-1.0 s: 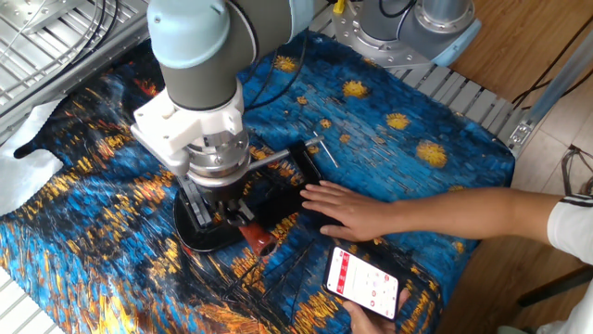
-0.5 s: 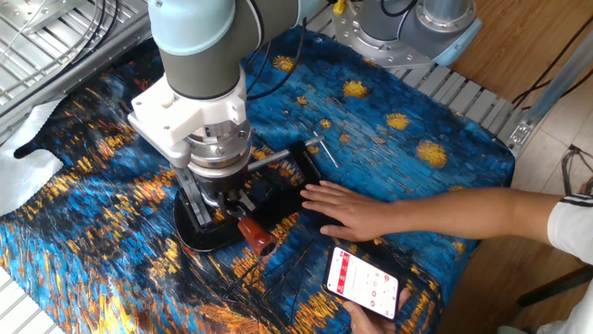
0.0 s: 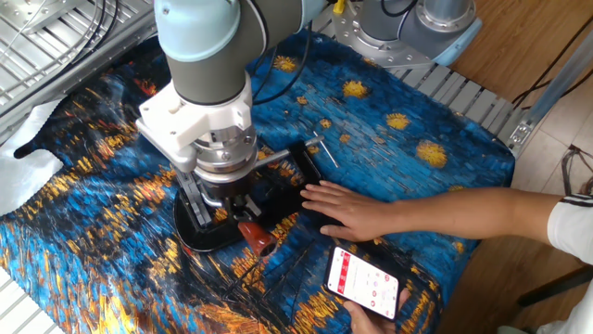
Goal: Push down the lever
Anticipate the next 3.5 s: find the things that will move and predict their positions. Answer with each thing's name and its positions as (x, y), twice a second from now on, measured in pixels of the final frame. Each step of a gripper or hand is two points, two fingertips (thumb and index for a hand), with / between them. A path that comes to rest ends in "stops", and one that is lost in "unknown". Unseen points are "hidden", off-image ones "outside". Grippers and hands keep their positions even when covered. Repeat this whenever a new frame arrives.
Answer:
black smartphone: (362, 283) (362, 283) (363, 283) (364, 283) (366, 282) (367, 282) (369, 282) (384, 298)
hand on the left: (345, 303)/(407, 290) (345, 303)/(407, 290) (346, 303)/(408, 290) (346, 303)/(408, 291) (347, 302)/(409, 291) (350, 299)/(411, 292) (353, 300)/(411, 292) (369, 317)/(419, 298)
hand on the right: (321, 229)/(302, 204) (321, 229)/(302, 204) (321, 229)/(302, 204) (321, 229)/(302, 204) (321, 229)/(302, 204) (359, 251)/(334, 235) (369, 250)/(350, 247) (366, 242)/(354, 242)
gripper: (237, 218)/(237, 218) (241, 221)/(240, 220) (241, 228)/(240, 228) (240, 232)/(239, 231) (237, 228)/(237, 228) (235, 201)/(234, 200) (224, 194)/(223, 193) (219, 167)/(218, 167)

